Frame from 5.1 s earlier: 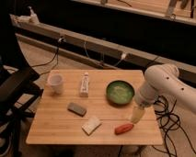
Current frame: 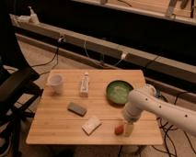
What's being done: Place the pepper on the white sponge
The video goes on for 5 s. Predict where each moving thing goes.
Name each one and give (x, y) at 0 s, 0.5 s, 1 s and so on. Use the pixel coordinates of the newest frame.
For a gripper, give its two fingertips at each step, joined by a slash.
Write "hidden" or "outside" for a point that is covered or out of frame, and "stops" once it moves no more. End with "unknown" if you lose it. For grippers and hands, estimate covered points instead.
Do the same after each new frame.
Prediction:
red pepper: (124, 129) (125, 130) (125, 131) (126, 131) (127, 132) (127, 132) stops
robot gripper: (127, 136)/(125, 124) (126, 135)/(125, 126) (126, 135)/(125, 127) stops

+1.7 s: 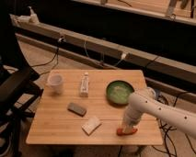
robot gripper: (126, 133)/(124, 129) (126, 134)/(124, 129) (126, 135)/(124, 129) (126, 136)/(124, 128) (126, 137)/(124, 128) (126, 138)/(124, 128) (126, 139)/(124, 128) (125, 139)/(123, 127) (123, 137)/(122, 127) (122, 136)/(120, 126) (120, 134)/(119, 125)

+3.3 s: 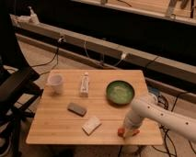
red pepper: (128, 132) (127, 132) (125, 132) (124, 132) (122, 132) (121, 132) (119, 132) (117, 131) (116, 131) (114, 131) (113, 131)
robot gripper: (126, 139)/(124, 128) (124, 138)/(123, 127) (122, 136)/(121, 126) (121, 135)/(120, 126) (119, 133)/(118, 125) (118, 132)/(117, 124) (116, 130)/(115, 124) (115, 129)/(114, 123) (113, 127)/(112, 122) (112, 126)/(111, 122) (110, 124)/(109, 121)

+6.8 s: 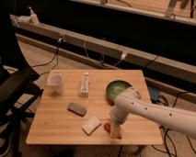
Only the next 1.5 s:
red pepper: (113, 131) (113, 131) (112, 129) (112, 124)
robot gripper: (114, 138)/(113, 125) (115, 142)/(115, 128) (114, 136)/(114, 128) (113, 130)/(113, 124)

